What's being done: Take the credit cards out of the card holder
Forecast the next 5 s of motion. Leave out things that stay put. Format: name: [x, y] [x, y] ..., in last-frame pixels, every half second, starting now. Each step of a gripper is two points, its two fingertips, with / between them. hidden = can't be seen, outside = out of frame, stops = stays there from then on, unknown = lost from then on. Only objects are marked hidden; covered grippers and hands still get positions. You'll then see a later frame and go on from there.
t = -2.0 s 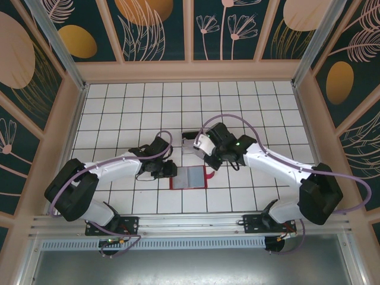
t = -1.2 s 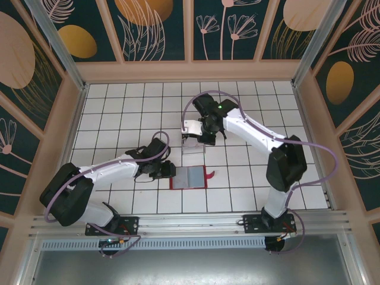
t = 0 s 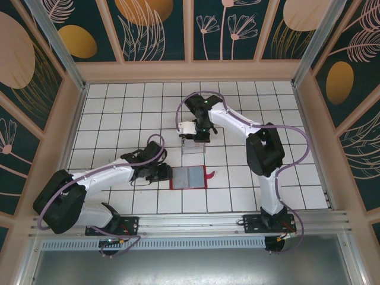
robot's left gripper: [165, 176]/[170, 175] [165, 176]/[170, 175] [164, 175]/[169, 174] [161, 171]/[167, 170] [156, 165]/[162, 164] [144, 162]/[148, 160] [145, 163]/[150, 161] [145, 163]/[150, 161] [146, 163]/[150, 161] [154, 165]/[158, 163] [167, 172]/[171, 171]
robot's right gripper: [198, 140]/[198, 140] [197, 143]/[197, 140] [196, 140]/[197, 136] [194, 153]/[196, 153] [186, 164]/[190, 164] [174, 174]/[180, 174] [174, 177]/[181, 177] [175, 179]/[182, 178] [176, 179]/[178, 178] [178, 177]/[179, 177] [182, 175]/[182, 175]

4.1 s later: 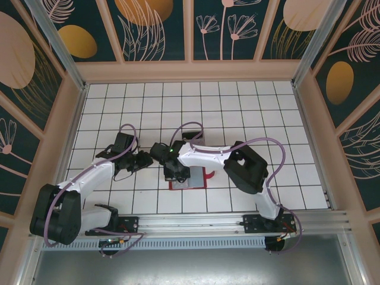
robot's left gripper: [147, 163]/[151, 161] [157, 166]/[161, 165] [170, 173]/[173, 172] [176, 178]/[180, 177] [181, 174]/[185, 173] [191, 172]/[195, 171] [187, 171]/[191, 171] [169, 169]/[173, 168] [169, 174]/[173, 173] [172, 178]/[175, 177] [173, 179]/[175, 179]
robot's right gripper: [177, 179]/[178, 178] [179, 177]/[179, 177] [182, 175]/[182, 175] [184, 176]/[186, 176] [192, 170]/[196, 170] [204, 165]/[208, 166] [202, 168]/[205, 169] [196, 172]/[198, 173] [198, 178]/[200, 178] [195, 176]/[197, 176] [188, 175]/[190, 175]

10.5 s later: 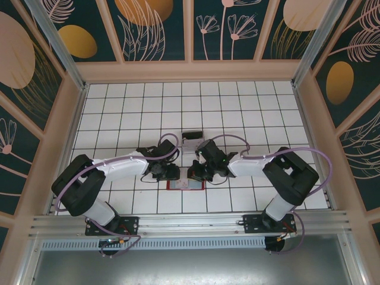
robot's left gripper: [168, 177]/[176, 177] [168, 177]/[176, 177] [168, 177]/[175, 177] [167, 177]/[174, 177] [167, 176]/[175, 176] [168, 175]/[176, 174] [162, 176]/[169, 175] [162, 179]/[166, 179] [166, 179]/[169, 179] stops

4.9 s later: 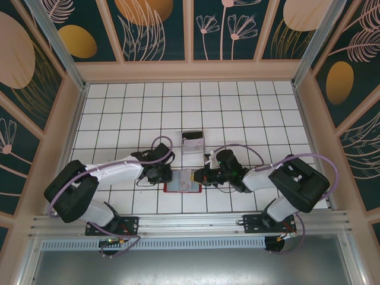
white patterned credit card: [186, 180] [191, 180] [188, 179] [187, 179] [187, 180] [186, 180] [191, 168] [192, 143] stops
robot's left gripper: [166, 179]/[169, 179] [166, 179]/[169, 179] [171, 177]/[174, 177] [173, 176]/[177, 175] [173, 179]/[177, 178] [172, 180]/[176, 179] [170, 178]/[174, 177] [167, 169]/[171, 168] [158, 170]/[162, 168] [156, 172]/[160, 171] [155, 173]/[159, 172]
robot's right gripper: [192, 178]/[192, 178] [197, 179]/[197, 179] [193, 177]/[193, 177] [191, 179]/[191, 179] [187, 179]/[187, 179] [190, 179]/[190, 179] [196, 170]/[196, 170] [197, 141]/[197, 141] [196, 138]/[196, 138] stops

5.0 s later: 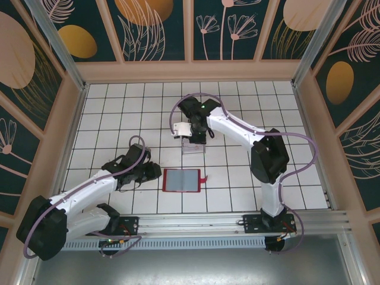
robot's left gripper: [155, 173]/[159, 172] [154, 175]/[159, 174] [154, 176]/[159, 174] [156, 176]/[160, 175] [156, 176]/[161, 174] [157, 177]/[162, 176] [163, 176]/[169, 175] [171, 177]/[177, 176] [155, 153]/[169, 150] [101, 142]/[121, 134] [93, 136]/[113, 129]
robot's right gripper: [194, 139]/[194, 139] [196, 145]/[196, 144] [194, 139]/[194, 134] [196, 145]/[196, 132] [194, 143]/[195, 129] [195, 139]/[196, 125] [199, 141]/[204, 126] [211, 145]/[219, 132] [232, 142]/[252, 134] [253, 135]/[274, 136] [258, 129]/[278, 133]

